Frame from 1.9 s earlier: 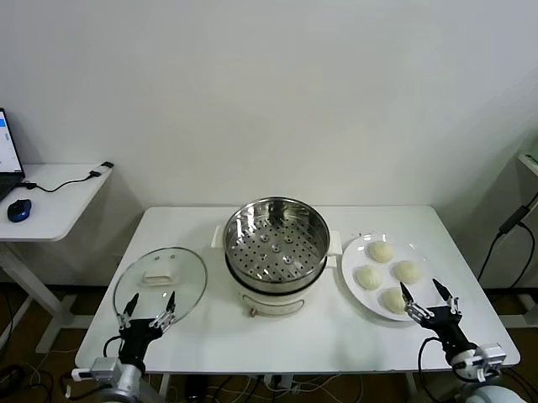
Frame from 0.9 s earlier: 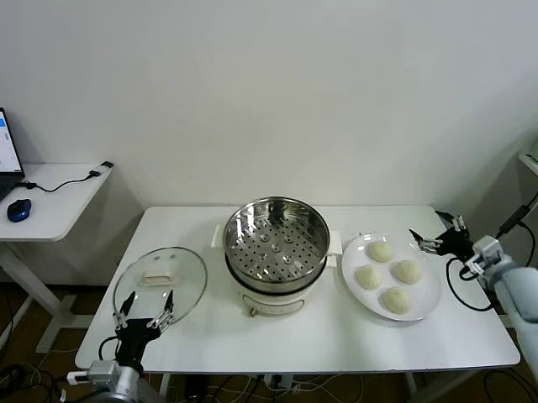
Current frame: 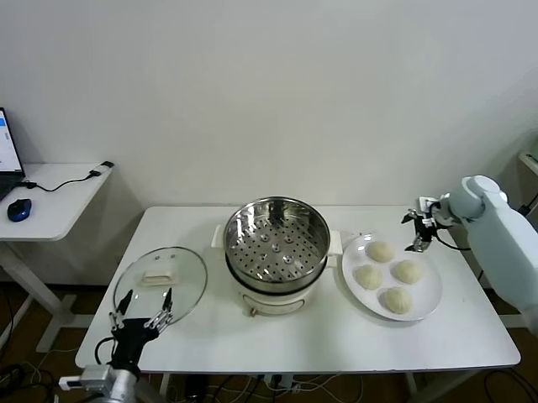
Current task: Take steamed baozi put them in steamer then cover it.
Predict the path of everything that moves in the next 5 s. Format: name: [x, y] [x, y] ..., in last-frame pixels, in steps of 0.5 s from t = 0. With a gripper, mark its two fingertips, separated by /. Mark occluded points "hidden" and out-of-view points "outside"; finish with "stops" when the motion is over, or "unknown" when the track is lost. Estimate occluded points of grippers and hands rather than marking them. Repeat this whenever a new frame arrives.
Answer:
white baozi: [381, 251] [381, 251] [379, 251] [379, 251] [373, 242] [343, 203] [313, 176] [280, 194] [272, 213] [272, 222] [273, 224]
robot's right gripper: [399, 228]/[402, 255] [385, 237]/[389, 262] [381, 241]/[385, 265] [378, 241]/[382, 265] [380, 241]/[382, 260] [365, 192]/[368, 212] [294, 166]/[305, 187] [263, 193]/[284, 206] [261, 216]/[283, 225] [260, 223]/[285, 232] [259, 204]/[287, 217]

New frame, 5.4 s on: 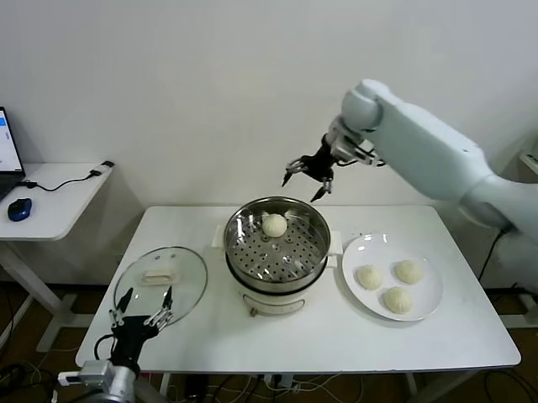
white baozi: [368, 277] [368, 277] [368, 277] [368, 277] [367, 277] [367, 275] [372, 258] [347, 209] [293, 210] [273, 220] [262, 234]
robot's left gripper: [132, 291]/[170, 290] [139, 293]/[176, 293] [141, 296]/[178, 296] [139, 299]/[176, 299] [139, 298]/[176, 297] [139, 298]/[175, 297] [140, 296]/[176, 295] [135, 290]/[172, 290] [132, 288]/[170, 287] [133, 283]/[171, 282] [133, 282]/[171, 280]
robot's right gripper: [290, 185]/[318, 205] [358, 197]/[367, 227] [377, 240]/[380, 267] [367, 258]/[369, 284] [364, 265]/[367, 290] [366, 267]/[368, 287] [368, 248]/[370, 264] [344, 203]/[347, 220] [288, 204]/[291, 221] [255, 231]/[258, 247] [247, 241]/[251, 259]

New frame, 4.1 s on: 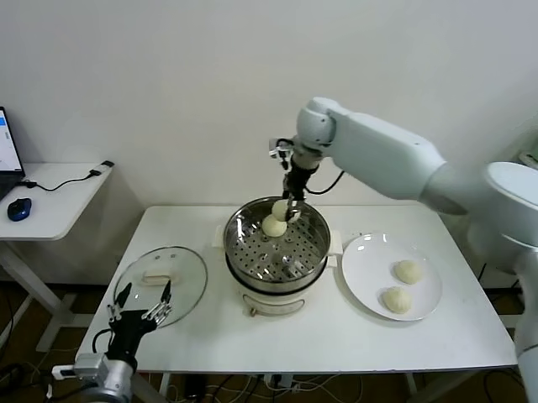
white baozi: [282, 210] [271, 223] [260, 236] [251, 247] stops
white baozi: [397, 300] [397, 300] [397, 300] [397, 300] [397, 300] [397, 300] [396, 300] [396, 300] [396, 300] [396, 299] [396, 284]
robot's left gripper: [131, 287]/[169, 285] [134, 283]/[171, 281] [134, 282]/[171, 280] [136, 282]/[173, 281] [141, 282]/[178, 281] [148, 288]/[184, 286] stops
robot's right gripper: [278, 209]/[281, 226] [253, 235]/[256, 251] [247, 240]/[252, 260] [260, 216]/[265, 242] [330, 203]/[336, 230] [373, 242]/[381, 270] [387, 270]/[396, 298] [387, 282]/[396, 309] [389, 286]/[399, 313] [391, 290]/[399, 313] [393, 283]/[399, 300]

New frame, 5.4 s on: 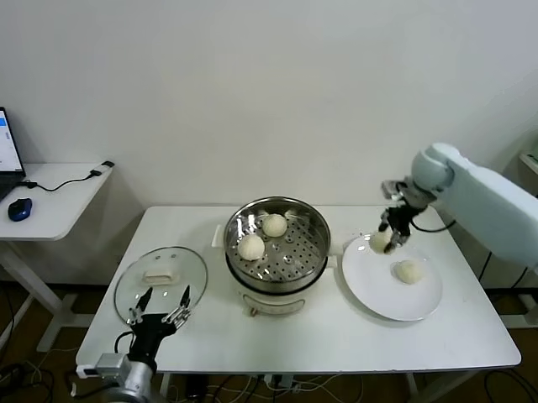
white baozi: [381, 242] [324, 215] [289, 227] [285, 255] [283, 265] [279, 268] stops
robot's left gripper: [152, 290]/[188, 289] [144, 293]/[181, 292] [139, 294]/[176, 292] [137, 293]/[175, 291] [139, 292]/[176, 289] [139, 292]/[176, 290] [141, 290]/[178, 288] [150, 287]/[186, 286] [156, 289]/[192, 288] [155, 293]/[191, 292] [154, 295]/[189, 294]
robot's right gripper: [375, 235]/[381, 252] [318, 204]/[329, 221] [274, 227]/[296, 235] [274, 260]/[296, 261] [273, 269]/[295, 268] [264, 273]/[293, 271] [267, 248]/[301, 252] [317, 199]/[342, 225] [387, 213]/[394, 242] [406, 240]/[413, 266] [405, 253]/[413, 279]

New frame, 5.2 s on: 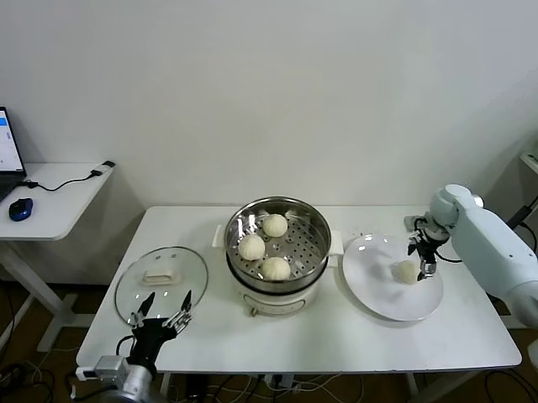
white baozi: [409, 271] [407, 272] [408, 272] [406, 262] [403, 252] [360, 232] [316, 212] [304, 222] [302, 237] stops
robot's left gripper: [155, 296]/[190, 294] [154, 296]/[189, 295] [155, 296]/[190, 295] [155, 296]/[190, 295] [155, 294]/[190, 293] [150, 289]/[186, 288] [146, 288]/[182, 287] [144, 288]/[180, 287] [145, 288]/[180, 287] [147, 288]/[182, 287] [149, 286]/[184, 286]
robot's right gripper: [407, 256]/[415, 282] [405, 260]/[412, 285] [403, 260]/[410, 285] [403, 264]/[408, 281] [400, 247]/[404, 265] [365, 200]/[370, 218] [314, 197]/[321, 214] [299, 220]/[307, 237] [299, 234]/[307, 250] [297, 228]/[310, 252] [298, 198]/[305, 226]

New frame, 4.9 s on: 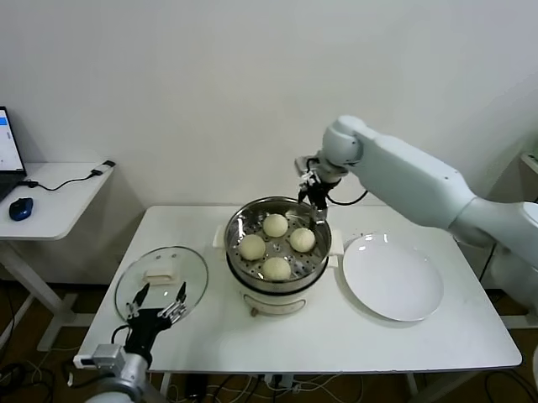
robot's left gripper: [148, 286]/[183, 285] [147, 277]/[182, 275] [140, 261]/[175, 259] [127, 253]/[164, 259] [134, 262]/[155, 281] [144, 267]/[155, 287] [142, 263]/[153, 283] [142, 258]/[153, 277] [141, 253]/[153, 272] [137, 249]/[150, 266] [143, 254]/[148, 261]
robot's right gripper: [299, 208]/[309, 234] [304, 162]/[300, 193] [354, 142]/[329, 165] [418, 209]/[387, 215] [449, 253]/[418, 254] [456, 264]/[424, 264] [459, 268]/[427, 267] [460, 272]/[428, 270] stops

